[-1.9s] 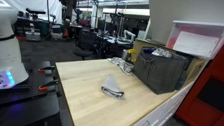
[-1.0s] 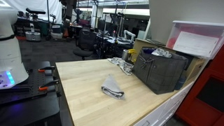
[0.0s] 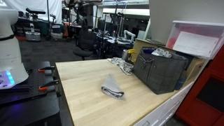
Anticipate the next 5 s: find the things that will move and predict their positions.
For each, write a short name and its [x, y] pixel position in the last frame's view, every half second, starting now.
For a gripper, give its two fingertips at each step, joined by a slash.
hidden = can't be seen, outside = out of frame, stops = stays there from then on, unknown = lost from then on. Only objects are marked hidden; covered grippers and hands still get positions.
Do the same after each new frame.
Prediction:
grey towel: [112, 88] [112, 88] [112, 88] [112, 88] [112, 88] [112, 88] [112, 88] [113, 88] [115, 85] [117, 80] [119, 76]
gripper: [90, 37]/[86, 37] [110, 54]/[104, 51] [120, 68]/[113, 63] [125, 82]/[118, 76] [127, 92]/[120, 84] [128, 97]/[122, 89] [125, 98]/[123, 94] [125, 91]/[125, 90] [126, 71]/[126, 71] [123, 59]/[122, 58] [124, 56]/[124, 56]

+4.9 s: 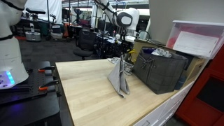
grey towel: [119, 78] [120, 73] [121, 68] [122, 65] [123, 63] [121, 61] [114, 69] [111, 72] stops
gripper: [124, 57]/[123, 57] [126, 53]/[125, 53] [128, 47]/[127, 47] [131, 40]/[130, 40] [131, 35]/[130, 35] [128, 34]/[127, 34] [115, 32]/[112, 32] [115, 32]/[107, 30] [121, 45]/[112, 44] [119, 61]/[111, 59] [116, 71]/[108, 68]

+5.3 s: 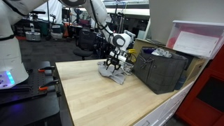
gripper: [113, 73]/[107, 70] [112, 73]/[108, 71] [111, 74]/[107, 72] [110, 73]/[110, 73] [112, 72]/[110, 71] [112, 73]/[105, 69] [109, 77]/[106, 75] [110, 74]/[110, 74] [111, 74]/[108, 72] [115, 71]/[108, 67] [112, 76]/[105, 72]

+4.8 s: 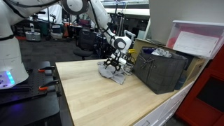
grey towel: [111, 72] [111, 72] [111, 72] [112, 72] [112, 71] [112, 71] [108, 70] [105, 70] [101, 69] stops
gripper: [114, 73]/[106, 69] [110, 76]/[106, 74] [108, 73]/[107, 73] [113, 71]/[112, 70] [114, 68]/[114, 68] [111, 62]/[110, 62] [97, 56]/[97, 55] [90, 53]/[88, 52] [99, 58]/[92, 55] [107, 65]/[98, 61] [106, 75]/[98, 71]

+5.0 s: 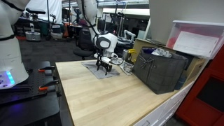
grey towel: [100, 69] [100, 69] [100, 70] [100, 75] [99, 80] [100, 82] stops
gripper: [106, 75]/[98, 71] [106, 79]/[100, 75] [104, 78]/[103, 77] [103, 86]/[103, 86] [100, 94]/[100, 94] [103, 96]/[100, 94] [112, 75]/[105, 73] [101, 69]/[93, 65] [93, 72]/[85, 67] [89, 76]/[82, 70] [86, 78]/[81, 74]

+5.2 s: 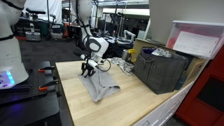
grey towel: [99, 83] [99, 83] [98, 83] [96, 82] [95, 81] stops
gripper: [85, 78]/[82, 75] [85, 76]/[85, 76] [83, 71]/[83, 70] [79, 64]/[77, 63] [91, 65]/[84, 61] [106, 72]/[97, 69] [108, 79]/[99, 76] [105, 81]/[100, 80] [102, 82]/[101, 82] [105, 79]/[104, 79] [115, 72]/[114, 72]

